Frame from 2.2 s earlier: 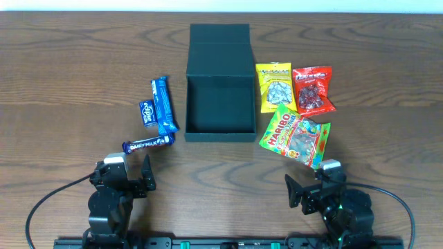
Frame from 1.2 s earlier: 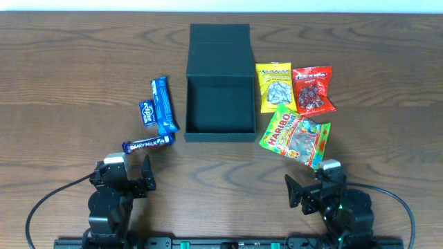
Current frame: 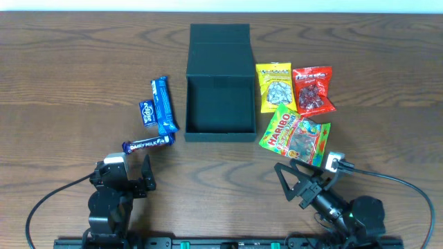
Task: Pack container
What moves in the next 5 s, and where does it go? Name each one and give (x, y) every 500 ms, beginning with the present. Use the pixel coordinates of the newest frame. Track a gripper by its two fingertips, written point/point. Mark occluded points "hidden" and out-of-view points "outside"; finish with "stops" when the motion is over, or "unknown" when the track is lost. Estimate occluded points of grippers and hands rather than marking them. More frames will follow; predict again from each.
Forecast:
green Haribo bag: (295, 136) (295, 136) (295, 138) (287, 131) (232, 89) (209, 109) stops
left gripper: (99, 162)/(147, 155) (99, 162)/(147, 155) (99, 162)/(147, 155) (99, 162)/(147, 155) (99, 162)/(147, 155) (100, 160)/(147, 154) (107, 148)/(150, 147) (113, 137)/(153, 141) (128, 105)/(164, 107) (142, 88)/(174, 86) (150, 89)/(174, 87)
right gripper: (276, 165)/(294, 160) (281, 138)/(302, 137) (280, 128)/(304, 138) (277, 126)/(290, 131) (233, 95)/(242, 100) (211, 112)/(220, 119) (219, 105)/(231, 114) (228, 98)/(243, 109) (248, 90)/(261, 104) (261, 86)/(272, 102) (269, 81)/(279, 98)

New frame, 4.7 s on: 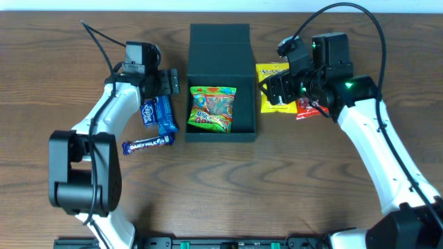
long blue snack pack: (163, 105) (163, 105) (163, 98) (186, 92) (224, 93) (233, 101) (242, 109) stops
left gripper: (145, 89)/(176, 86) (152, 90)/(173, 87) (153, 83)/(170, 81) (178, 76)/(193, 76) (217, 74)/(233, 75) (224, 80)/(240, 81) (230, 86)/(246, 86) (218, 82)/(233, 81) (200, 75)/(214, 73) (182, 68)/(195, 65) (141, 65)/(155, 60)
right gripper: (262, 85)/(273, 102) (273, 79)/(282, 95) (287, 73)/(293, 90) (308, 65)/(310, 84) (326, 59)/(326, 79) (326, 59)/(326, 79) (325, 59)/(325, 79) (322, 59)/(322, 79) (318, 60)/(318, 79) (314, 60)/(314, 79) (277, 69)/(281, 85)

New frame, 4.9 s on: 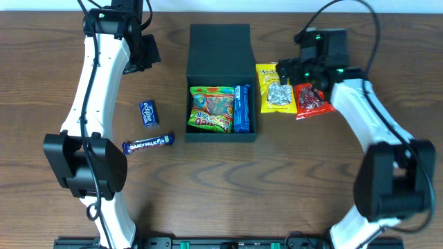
yellow candy bag: (276, 88) (276, 82) (260, 59) (235, 80) (210, 100) (209, 98) (210, 95) stops
left gripper: (141, 65)/(155, 61) (142, 63)/(156, 59) (136, 59)/(150, 55) (125, 55)/(139, 50) (115, 51)/(128, 46) stops
right gripper: (279, 66)/(283, 84) (271, 78)/(273, 91) (260, 60)/(265, 72) (235, 79)/(242, 88) (209, 98)/(219, 104) (218, 100)/(230, 110) (219, 98)/(229, 106) (216, 96)/(225, 104) (229, 93)/(237, 102) (268, 82)/(273, 96) (307, 72)/(309, 90)

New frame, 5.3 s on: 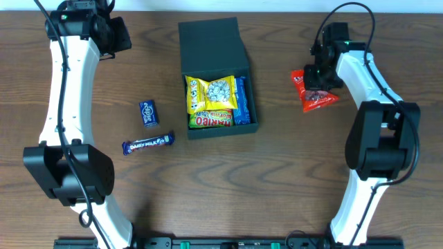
red candy bag: (314, 89) (271, 81) (230, 81) (220, 97) (210, 113) (208, 118) (210, 118) stops
left gripper: (115, 52)/(128, 46) (115, 52)/(128, 46) (115, 52)/(128, 47) (115, 53)/(128, 47) (115, 54)/(128, 48) (115, 54)/(128, 48) (115, 54)/(128, 48) (115, 54)/(128, 48) (116, 56)/(129, 50) (117, 58)/(130, 53) (125, 65)/(137, 61)
right gripper: (307, 78)/(309, 89) (271, 74)/(277, 84) (233, 80)/(243, 89) (222, 98)/(233, 105) (211, 116)/(223, 122) (207, 112)/(222, 120) (205, 116)/(219, 123) (204, 115)/(218, 122) (205, 110)/(219, 117) (207, 104)/(219, 110) (218, 96)/(229, 102)

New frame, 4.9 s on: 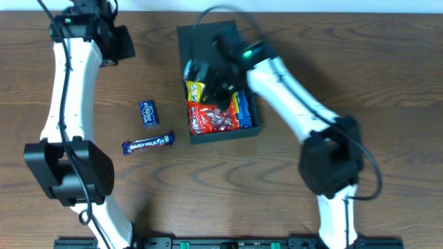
blue Eclipse tin: (148, 113) (148, 113) (148, 113) (148, 113) (148, 113) (148, 113) (149, 114) (149, 114) hidden hidden (248, 97)
left gripper: (118, 60)/(132, 55) (163, 91)/(170, 87) (181, 91)/(187, 87) (175, 91)/(183, 86) (149, 91)/(168, 84) (139, 105)/(166, 101) (137, 112)/(163, 109) (140, 114)/(159, 112) (180, 89)/(196, 89) (223, 85)/(238, 86) (231, 89)/(250, 88)
right gripper: (208, 100)/(219, 105) (269, 85)/(276, 91) (263, 112)/(267, 117) (263, 112)/(266, 117) (276, 94)/(279, 99) (276, 85)/(279, 90) (276, 82)/(279, 86) (277, 83)/(280, 87) (300, 77)/(304, 81) (312, 74)/(316, 78) (312, 75)/(316, 79)

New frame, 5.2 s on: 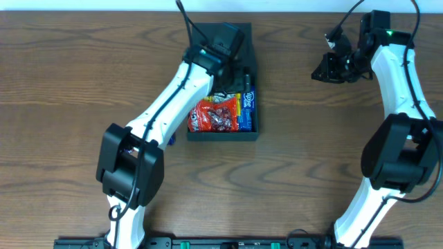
Dairy Milk chocolate bar: (148, 143) (148, 143) (148, 143) (148, 143) (148, 143) (148, 130) (168, 120) (202, 115) (236, 110) (242, 111) (242, 111)
left gripper: (227, 87)/(248, 86) (136, 111)/(171, 77) (140, 143)/(167, 108) (143, 155)/(167, 121) (146, 152)/(160, 132) (146, 136)/(158, 121) (164, 123)/(177, 114) (194, 115)/(210, 112) (224, 107)/(242, 110) (204, 76)/(221, 76) (156, 59)/(172, 48)
right gripper: (312, 75)/(316, 80) (312, 75)/(316, 79) (312, 75)/(316, 79) (312, 75)/(316, 79) (312, 75)/(315, 79) (312, 74)/(315, 78) (312, 72)/(316, 77) (312, 72)/(316, 76) (312, 72)/(316, 76) (307, 70)/(311, 74) (285, 62)/(290, 66)

